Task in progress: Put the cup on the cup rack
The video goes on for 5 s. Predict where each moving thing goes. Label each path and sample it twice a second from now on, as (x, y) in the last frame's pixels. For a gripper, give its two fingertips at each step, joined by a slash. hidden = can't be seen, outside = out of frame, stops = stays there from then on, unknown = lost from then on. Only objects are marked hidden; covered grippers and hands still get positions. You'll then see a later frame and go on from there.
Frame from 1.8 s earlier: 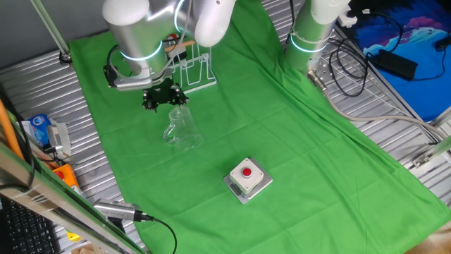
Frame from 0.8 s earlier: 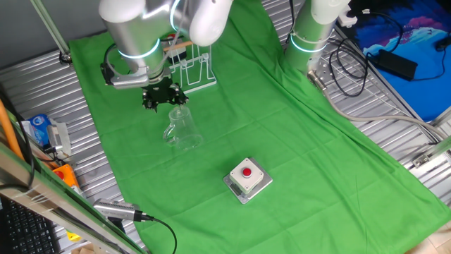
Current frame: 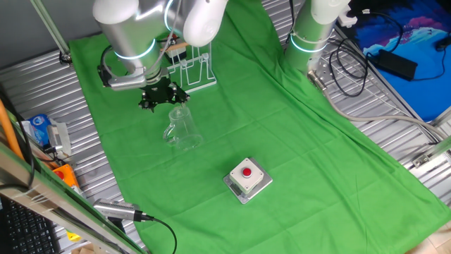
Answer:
gripper: (183, 106)/(154, 111) (181, 108)/(157, 112) (181, 110)/(158, 114) (185, 111)/(164, 114) (186, 111)/(164, 115) (185, 113)/(164, 116) (185, 115)/(163, 118) (184, 116)/(162, 118) (187, 115)/(159, 118) (187, 112)/(159, 120) (186, 111)/(160, 123)

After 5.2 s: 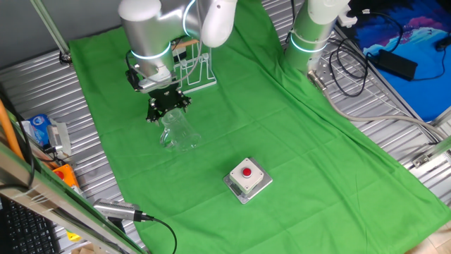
clear glass cup: (179, 131) (179, 131) (179, 131) (178, 132) (176, 133) (175, 134) (174, 133) (172, 131) (164, 119) (160, 111) (156, 109)
gripper: (185, 112)/(160, 125) (185, 113)/(159, 126) (184, 114)/(159, 126) (182, 118)/(162, 126) (182, 118)/(162, 125) (182, 118)/(162, 124) (181, 118)/(161, 124) (178, 114)/(158, 120) (172, 101)/(150, 106) (170, 91)/(147, 95) (167, 89)/(144, 93)

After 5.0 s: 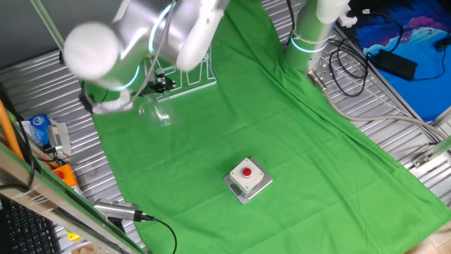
clear glass cup: (156, 109) (155, 110) (154, 110) (154, 110) (153, 110) (152, 110) (151, 110) (150, 110) stops

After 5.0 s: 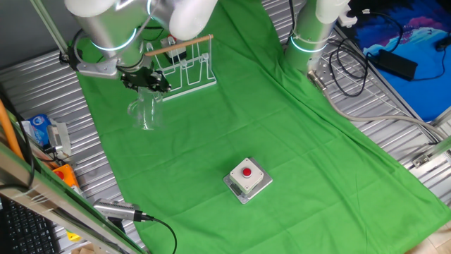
clear glass cup: (147, 109) (147, 104) (147, 99) (148, 87) (152, 66) (152, 66) (151, 65) (149, 64) (148, 65) (151, 59) (152, 48)
gripper: (163, 93)/(141, 91) (163, 93)/(141, 91) (163, 90)/(139, 88) (162, 63)/(137, 62) (164, 44)/(139, 44) (165, 44)/(140, 44) (164, 45)/(139, 44) (165, 46)/(140, 42) (165, 46)/(140, 42) (165, 40)/(141, 37) (166, 28)/(141, 25)

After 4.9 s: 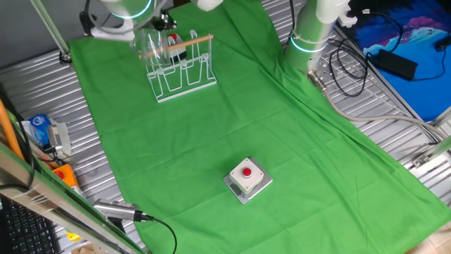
clear glass cup: (151, 47) (156, 48) (160, 56) (161, 62) (163, 69) (163, 73) (163, 77) (163, 80) (163, 83) stops
gripper: (166, 28)/(141, 26) (166, 28)/(141, 26) (166, 29)/(142, 28) (167, 31)/(142, 29) (168, 35)/(144, 34) (168, 38)/(144, 36) stops

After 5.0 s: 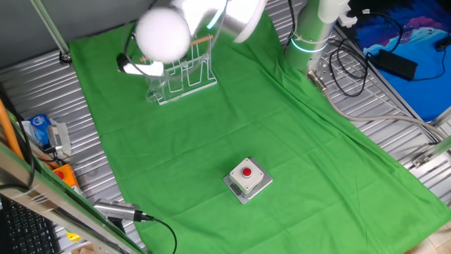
gripper: (168, 40)/(143, 37) (164, 29)/(139, 23) (158, 19)/(143, 14) (152, 15)/(148, 13) stops

